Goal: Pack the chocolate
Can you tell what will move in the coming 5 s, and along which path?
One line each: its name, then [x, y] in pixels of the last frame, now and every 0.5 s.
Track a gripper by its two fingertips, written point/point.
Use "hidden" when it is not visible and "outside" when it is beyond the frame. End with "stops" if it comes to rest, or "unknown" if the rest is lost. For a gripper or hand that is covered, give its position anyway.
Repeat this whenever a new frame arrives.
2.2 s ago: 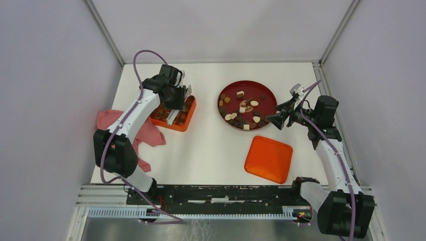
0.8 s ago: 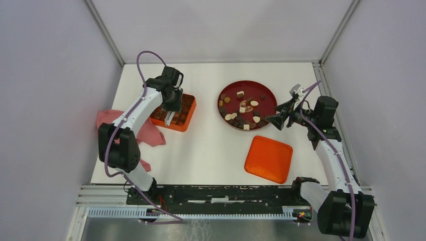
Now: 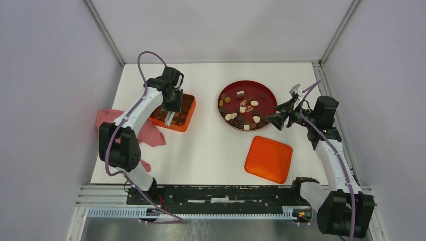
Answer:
metal tongs: [172, 110] [172, 110] [195, 109] [212, 114] [229, 120] [230, 120] [231, 120] [232, 120] [233, 118] [234, 116] [219, 112]
robot's left gripper: [172, 112]/[178, 113] [172, 112]/[178, 113] [195, 113]/[200, 114] [225, 124]/[230, 126] [227, 124]/[233, 126] [227, 121]/[234, 125] [227, 122]/[234, 125] [228, 122]/[235, 125] [228, 122]/[234, 125] [231, 120]/[237, 122] [217, 114]/[223, 116]

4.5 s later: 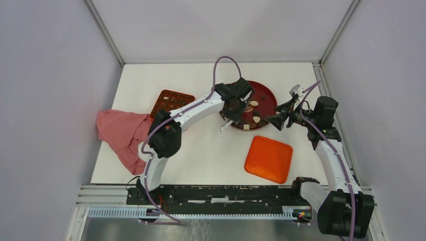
metal tongs: [234, 116] [218, 112] [186, 106] [182, 108] [182, 110] [182, 111] [182, 112] [182, 112] [183, 106] [189, 111] [175, 99]
robot's left gripper: [231, 119]/[237, 122] [216, 113]/[222, 116] [183, 109]/[189, 109] [180, 108]/[186, 109] [179, 110]/[185, 111] [180, 112]/[186, 113] [180, 113]/[186, 114] [179, 113]/[186, 114] [183, 110]/[189, 111] [192, 116]/[196, 117] [188, 93]/[192, 93]
robot's right gripper: [266, 117]/[273, 108] [266, 117]/[273, 108] [266, 117]/[273, 108] [266, 117]/[273, 108] [266, 117]/[273, 108] [266, 117]/[273, 108] [266, 117]/[273, 108] [266, 117]/[273, 108] [266, 118]/[273, 108] [264, 125]/[270, 113] [250, 128]/[252, 115]

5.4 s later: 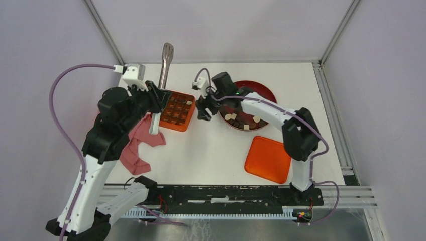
metal tongs: [161, 89] [156, 96] [152, 102] [152, 103] [151, 104] [153, 105] [154, 105] [154, 105] [155, 105] [153, 101] [157, 109]
orange chocolate box: [174, 111] [174, 111] [175, 111] [181, 116] [194, 129] [197, 132] [199, 133] [200, 134] [204, 125] [204, 118] [200, 125]
white square chocolate: [189, 103] hidden hidden [189, 103] [197, 113] [198, 116] [198, 117] [198, 118] [202, 107] [201, 99] [198, 107]
robot's left gripper: [166, 90]/[170, 91] [157, 100]/[161, 101] [157, 103]/[162, 103] [157, 104]/[161, 104] [157, 105]/[161, 105] [158, 106]/[162, 106] [159, 106]/[163, 106] [160, 106]/[164, 106] [161, 107]/[165, 107] [159, 103]/[163, 103] [165, 113]/[169, 113]
robot's right gripper: [198, 117]/[204, 107] [187, 114]/[197, 113] [189, 108]/[194, 108] [199, 104]/[199, 104] [208, 114]/[208, 114] [202, 114]/[204, 112] [205, 118]/[208, 114] [207, 115]/[207, 115] [211, 104]/[211, 104] [211, 98]/[211, 98] [204, 109]/[204, 109]

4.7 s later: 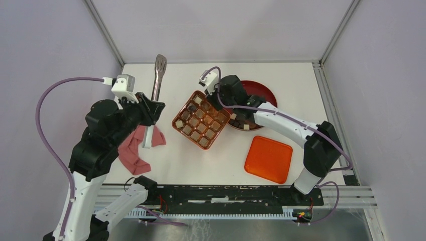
metal tongs: [154, 101] [159, 116] [163, 121] [169, 121] [194, 119] [222, 113] [221, 106] stops
orange chocolate box: [201, 120] [199, 130] stops
white square chocolate: [198, 100] [198, 113] [199, 114] [199, 113] hidden [199, 113] stops
robot's left gripper: [161, 103]/[165, 103] [166, 118]/[170, 118] [167, 123]/[171, 122] [177, 123]/[180, 123] [198, 122]/[201, 122] [225, 112]/[230, 114] [218, 110]/[223, 111] [218, 112]/[223, 113] [217, 113]/[223, 114] stops
robot's right gripper: [209, 98]/[209, 98] [207, 115]/[207, 115] [206, 114]/[208, 113] [213, 100]/[220, 90] [249, 107]/[258, 92] [253, 107]/[263, 93] [252, 108]/[262, 94] [251, 112]/[259, 99] stops

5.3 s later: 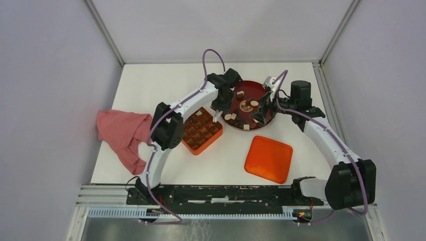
metal tongs: [222, 108] [220, 106] [219, 104] [196, 122] [179, 138] [176, 143] [177, 145] [177, 145] [177, 145] [180, 140] [213, 126]
robot's left gripper: [217, 111]/[224, 113] [219, 112]/[224, 113] [217, 108]/[223, 109] [194, 126]/[200, 127] [173, 147]/[180, 147] [174, 146]/[181, 147] [174, 148]/[181, 149] [174, 148]/[181, 149] [173, 148]/[181, 149] [179, 143]/[185, 143] [215, 129]/[221, 129]

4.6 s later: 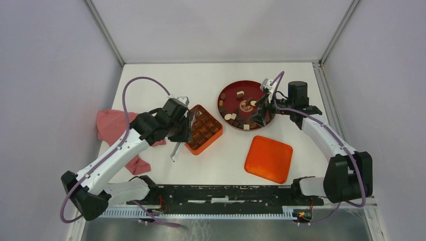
metal tongs: [185, 136] [223, 122] [226, 118] [226, 117] [226, 119] [226, 118] [227, 116] [228, 114] [218, 115] [198, 124] [183, 137]
robot's left gripper: [186, 138]/[192, 138] [223, 127]/[228, 128] [225, 122]/[231, 123] [223, 120]/[229, 122] [223, 122]/[229, 124] [223, 123]/[229, 125] [224, 123]/[229, 125] [225, 119]/[230, 121] [221, 115]/[226, 116] [196, 127]/[202, 128] [181, 139]/[186, 140]

